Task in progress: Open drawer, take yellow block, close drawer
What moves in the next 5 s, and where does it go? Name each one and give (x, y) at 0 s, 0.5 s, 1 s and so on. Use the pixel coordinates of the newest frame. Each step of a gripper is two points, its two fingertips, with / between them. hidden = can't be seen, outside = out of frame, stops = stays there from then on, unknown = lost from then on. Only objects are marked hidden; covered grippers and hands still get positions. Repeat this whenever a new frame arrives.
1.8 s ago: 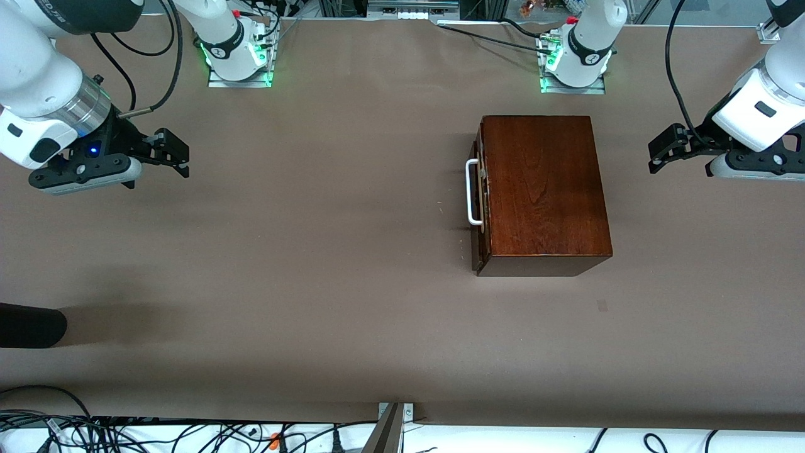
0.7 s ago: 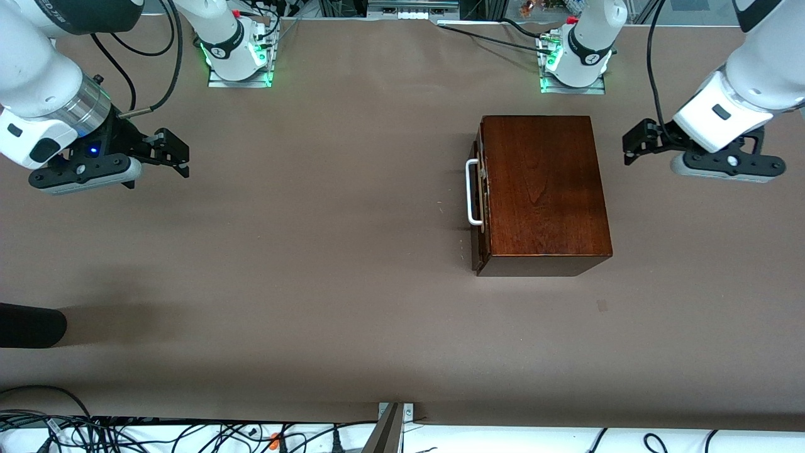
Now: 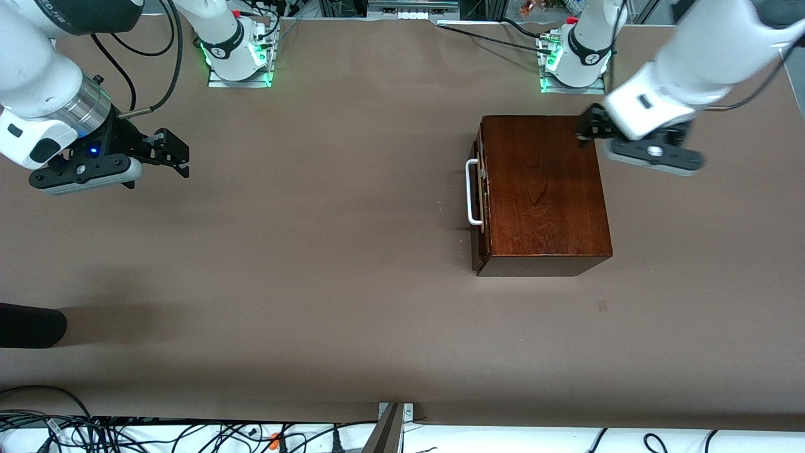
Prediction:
wooden drawer with white handle: (533, 193) (533, 193) (533, 193) (533, 193) (533, 193) (533, 193) (533, 193) (532, 193) (524, 193) (512, 193) (499, 193)
yellow block: hidden hidden hidden hidden hidden hidden hidden hidden (488, 179) (480, 179) (468, 179)
robot's left gripper: (583, 143)/(632, 154) (496, 138)/(542, 148) (448, 160)/(490, 165) (434, 179)/(472, 183) (434, 184)/(471, 187) (439, 185)/(474, 189) (441, 187)/(476, 190) (437, 186)/(471, 189) (428, 186)/(461, 188) (415, 183)/(449, 186) (401, 183)/(435, 186)

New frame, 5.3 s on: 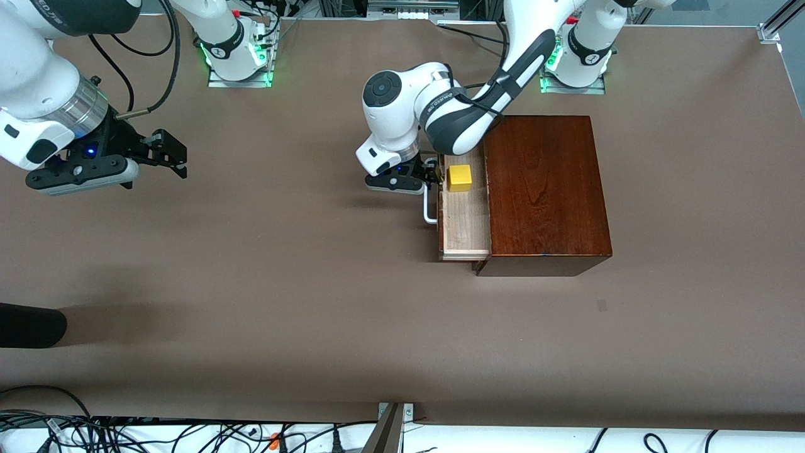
yellow block: (459, 179) (457, 179) (457, 179) (457, 179) (457, 179) (457, 179) (457, 179) (457, 179) (457, 179) (455, 180) (443, 174)
robot's left gripper: (393, 182)/(427, 186) (397, 180)/(432, 182) (456, 175)/(503, 176) (578, 186)/(630, 188) (658, 160)/(712, 167) (662, 154)/(715, 159) (673, 155)/(726, 159) (672, 156)/(725, 160) (668, 157)/(720, 161) (664, 159)/(717, 164) (663, 162)/(714, 167)
robot's right gripper: (132, 184)/(182, 175) (132, 185)/(182, 175) (131, 185)/(182, 175) (153, 187)/(202, 175) (288, 178)/(326, 154) (429, 155)/(447, 123) (460, 179)/(466, 147) (456, 188)/(459, 157) (454, 192)/(456, 162) (454, 191)/(456, 173) (451, 182)/(455, 163)

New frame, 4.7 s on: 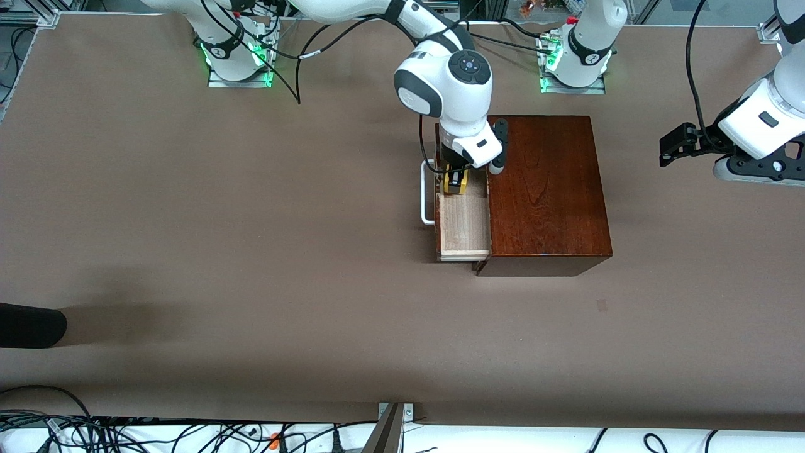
yellow block: (454, 181) (433, 168) (337, 212) (245, 240) (230, 244) (224, 246) (222, 248) (237, 250) stops
robot's left gripper: (663, 162)/(716, 166) (658, 162)/(710, 167) (641, 159)/(692, 166) (583, 145)/(632, 160) (481, 128)/(513, 158) (426, 157)/(430, 195) (411, 161)/(403, 193) (417, 170)/(409, 202) (416, 171)/(409, 202) (411, 170)/(403, 202) (417, 173)/(410, 204)
robot's right gripper: (454, 190)/(456, 173) (428, 179)/(436, 159) (318, 220)/(338, 200) (227, 246)/(252, 228) (194, 258)/(218, 248) (196, 251)/(218, 245) (212, 251)/(232, 248) (227, 253)/(246, 250) (210, 255)/(244, 250) (162, 205)/(205, 196) (117, 164)/(166, 154)

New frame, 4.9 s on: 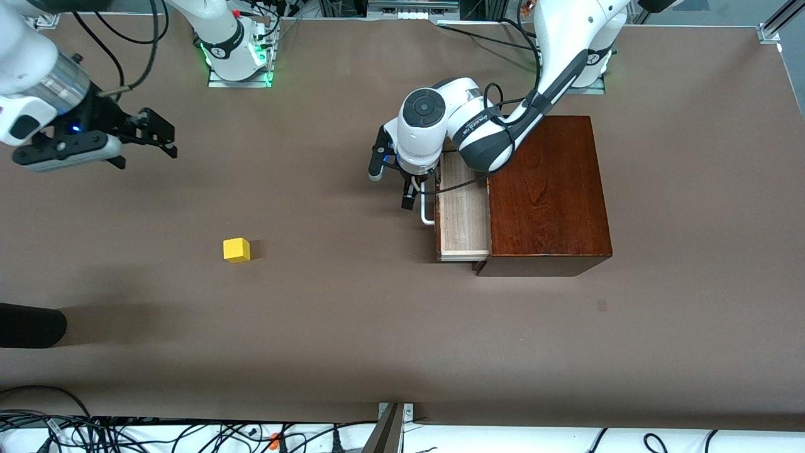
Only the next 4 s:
wooden drawer with white handle: (488, 193) (506, 193) (524, 193) (533, 193) stops
robot's left gripper: (416, 173)/(409, 204) (427, 174)/(420, 206) (453, 186)/(448, 219) (461, 189)/(456, 223) (476, 167)/(482, 206) (572, 156)/(602, 197) (664, 150)/(715, 180) (693, 139)/(752, 143) (697, 139)/(755, 140)
robot's right gripper: (126, 166)/(174, 156) (105, 170)/(156, 161) (92, 177)/(145, 169) stops

